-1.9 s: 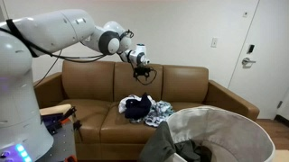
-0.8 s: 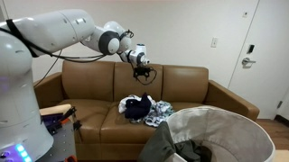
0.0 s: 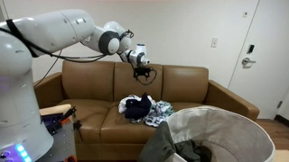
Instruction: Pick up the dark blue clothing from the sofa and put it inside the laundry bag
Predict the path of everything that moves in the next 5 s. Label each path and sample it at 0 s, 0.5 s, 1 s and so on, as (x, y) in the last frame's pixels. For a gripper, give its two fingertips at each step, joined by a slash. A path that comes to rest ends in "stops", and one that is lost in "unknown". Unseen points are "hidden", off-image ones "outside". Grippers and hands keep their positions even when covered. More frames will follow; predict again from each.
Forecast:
dark blue clothing: (138, 108) (138, 108) (138, 108) (138, 108) (138, 108) (138, 108) (138, 108) (138, 111) (139, 116) (139, 119) (142, 113)
gripper: (146, 81)/(137, 81) (147, 81)/(138, 81) (150, 87)/(141, 87) (148, 95)/(139, 94) (146, 97)/(137, 94) (145, 94)/(137, 92) (147, 96)/(139, 94) (145, 102)/(138, 100) (143, 115)/(136, 112) (142, 115)/(140, 113) (144, 105)/(144, 104)

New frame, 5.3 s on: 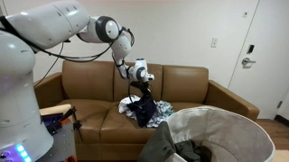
dark blue clothing: (143, 110) (142, 111) (140, 110) (142, 105) (147, 97) (153, 90) (170, 82) (189, 75) (207, 81) (205, 106) (195, 120)
gripper: (147, 98)/(146, 98) (146, 99)/(145, 98) (141, 100)/(141, 100) (137, 98)/(137, 98) (146, 85)/(146, 84) (152, 71)/(152, 70) (151, 59)/(151, 59) (168, 43)/(168, 42) (209, 35)/(210, 33) (199, 77)/(200, 76) (197, 81)/(199, 80)

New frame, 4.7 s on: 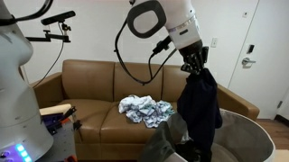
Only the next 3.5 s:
dark blue clothing: (200, 110) (192, 125) (191, 135) (191, 144) (197, 148) (201, 149) stops
gripper: (201, 77)/(202, 76) (194, 90)/(195, 89) (203, 126)/(204, 125) (210, 135)/(215, 132) (214, 109)/(225, 100) (179, 74)/(186, 66) (149, 77)/(152, 71) (147, 82)/(148, 76)

